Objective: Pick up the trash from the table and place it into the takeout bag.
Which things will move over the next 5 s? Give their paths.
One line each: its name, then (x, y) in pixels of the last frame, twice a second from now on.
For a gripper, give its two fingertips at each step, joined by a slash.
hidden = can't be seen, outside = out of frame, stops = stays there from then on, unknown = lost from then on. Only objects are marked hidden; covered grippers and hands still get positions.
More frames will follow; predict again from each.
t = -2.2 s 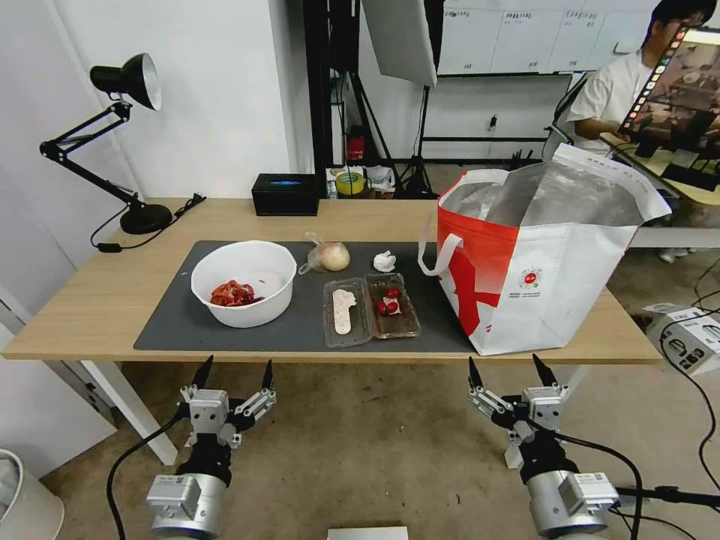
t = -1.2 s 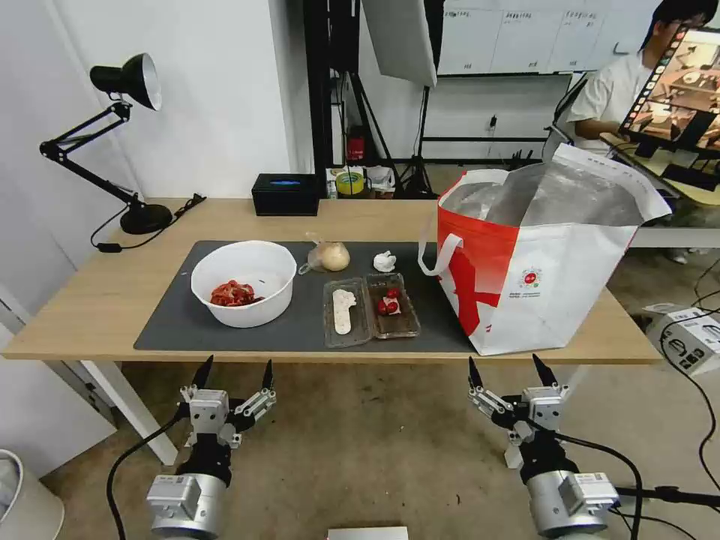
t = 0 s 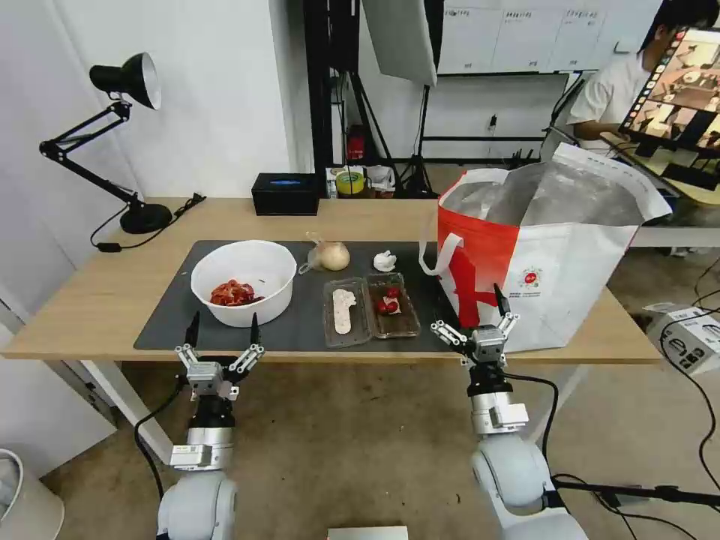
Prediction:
robot's left gripper: (196, 316)/(255, 316) (198, 315)/(257, 317) (205, 308)/(264, 313) (227, 299)/(283, 306) (270, 308)/(319, 312) (291, 316)/(331, 304) (319, 326)/(353, 302) (351, 336)/(378, 304) (354, 350)/(381, 315) stops
robot's right gripper: (495, 286)/(438, 293) (495, 287)/(438, 294) (497, 288)/(439, 295) (503, 289)/(444, 296) (510, 291)/(450, 298) (513, 291)/(453, 298) (512, 295)/(452, 302) (518, 298)/(458, 305) stops

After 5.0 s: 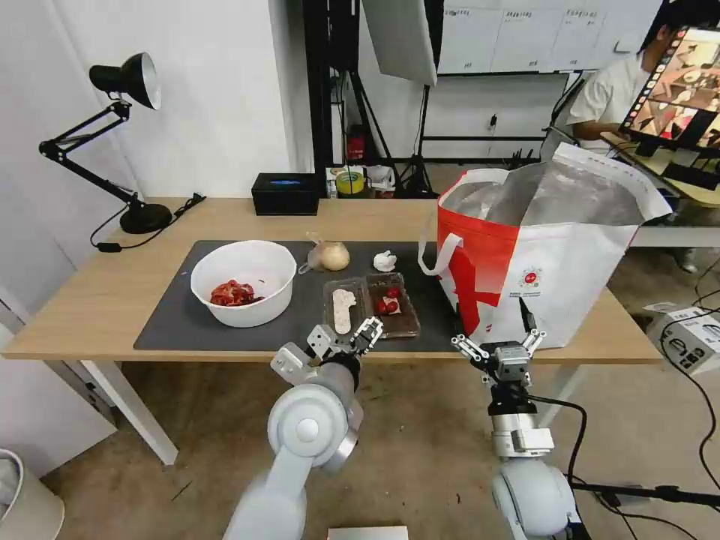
clear plastic clamshell container: (371, 309) (371, 309) (371, 309) (371, 308) (373, 303) (379, 298) (387, 296) (393, 298) stops
robot's left gripper: (351, 352)/(379, 316) (350, 352)/(377, 317) (350, 351)/(378, 316) (347, 345)/(374, 310) (349, 332)/(374, 296) (354, 319)/(377, 284) (360, 314)/(383, 280) (373, 311)/(400, 282) (371, 296)/(399, 282) (384, 290)/(395, 289) (395, 299)/(395, 299)

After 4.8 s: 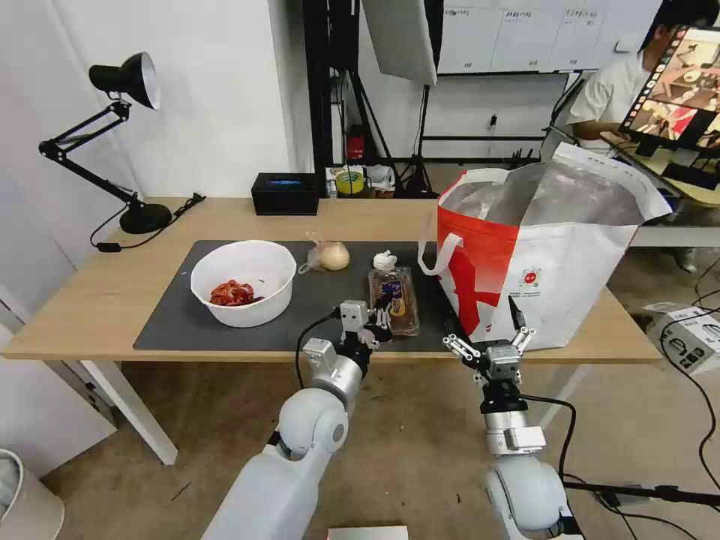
robot's left gripper: (391, 293)/(391, 293) (395, 310)/(395, 310) (393, 313)/(393, 313) (391, 315)/(391, 315) stops
robot's right gripper: (508, 300)/(449, 306) (509, 296)/(450, 302) (500, 298)/(444, 302) (483, 304)/(431, 308) (465, 307)/(418, 308) (462, 306)/(425, 295) (449, 300)/(417, 285) (445, 299)/(413, 284) (441, 298)/(408, 284) (431, 295)/(398, 282) (421, 296)/(388, 282)

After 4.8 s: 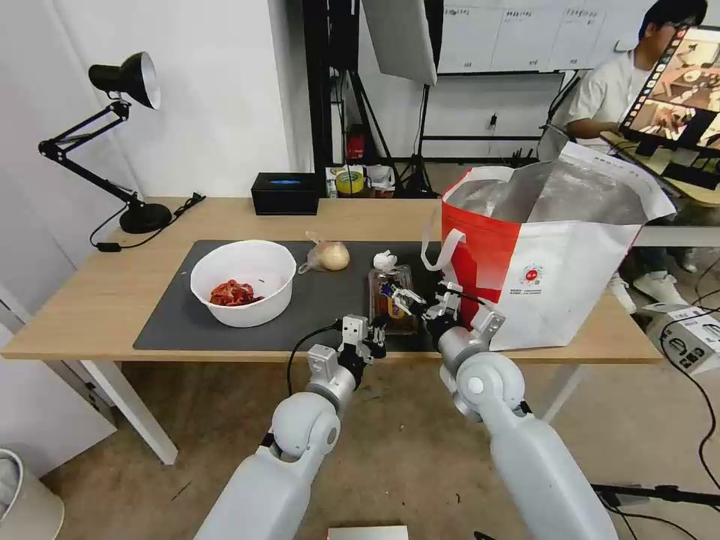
clear plastic clamshell container: (394, 301) (393, 301) (393, 301) (391, 302) (387, 304) (387, 304) (385, 304) (383, 304) (380, 303) (377, 302) (369, 296)
robot's left gripper: (388, 315)/(389, 315) (388, 315)/(388, 315) (387, 314)/(387, 314) (386, 314)/(386, 314) (385, 315)/(386, 315) (385, 314)/(386, 314) (366, 305)/(390, 310) (331, 292)/(375, 299) (300, 288)/(345, 295) (297, 297)/(342, 313) (292, 298)/(337, 315)
robot's right gripper: (425, 294)/(392, 281) (419, 299)/(387, 285) (416, 300)/(383, 286) (406, 300)/(384, 291) (397, 302)/(394, 300) (397, 302)/(397, 302) (397, 300)/(397, 300) (394, 298)/(394, 298) (391, 294)/(391, 294) (387, 291)/(387, 291) (378, 288)/(378, 288)

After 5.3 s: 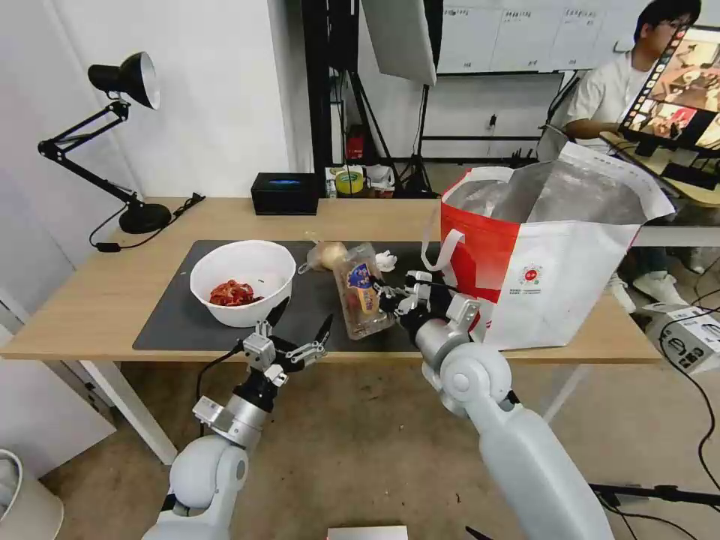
clear plastic clamshell container: (363, 291) (362, 271) (379, 229) (422, 181) (470, 149) (514, 145) (541, 160) (541, 184) (539, 188) hidden hidden
robot's left gripper: (287, 300)/(332, 316) (283, 301)/(329, 317) (283, 304)/(330, 320) (281, 310)/(328, 325) (279, 314)/(327, 329) (279, 316)/(327, 332) (278, 318)/(326, 334) stops
robot's right gripper: (371, 279)/(371, 279) (372, 257)/(372, 257) (387, 223)/(386, 223) (424, 170)/(424, 170) (491, 141)/(491, 141) (539, 132)/(539, 132) (567, 150)/(567, 150) (564, 176)/(564, 176) (561, 181)/(561, 180) (575, 192)/(559, 166) (577, 190)/(547, 146)

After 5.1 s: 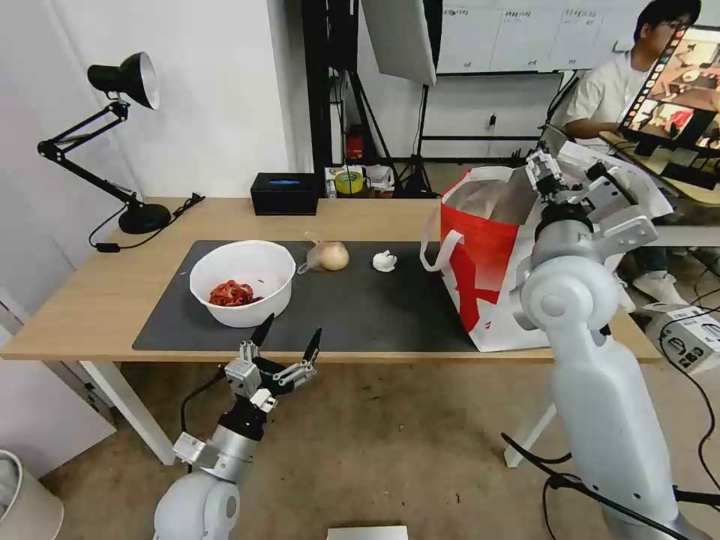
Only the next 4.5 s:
robot's left gripper: (272, 317)/(320, 332) (267, 314)/(316, 328) (249, 309)/(301, 322) (234, 316)/(289, 328) (217, 321)/(273, 328) (192, 327)/(249, 327) stops
robot's right gripper: (576, 187)/(543, 144) (566, 169)/(520, 139) (557, 175)/(496, 168) (537, 228)/(475, 229) (525, 278)/(465, 282) (516, 309)/(458, 311) (523, 333)/(466, 333) (518, 330)/(462, 332) (515, 328)/(458, 330) (490, 321)/(435, 327)

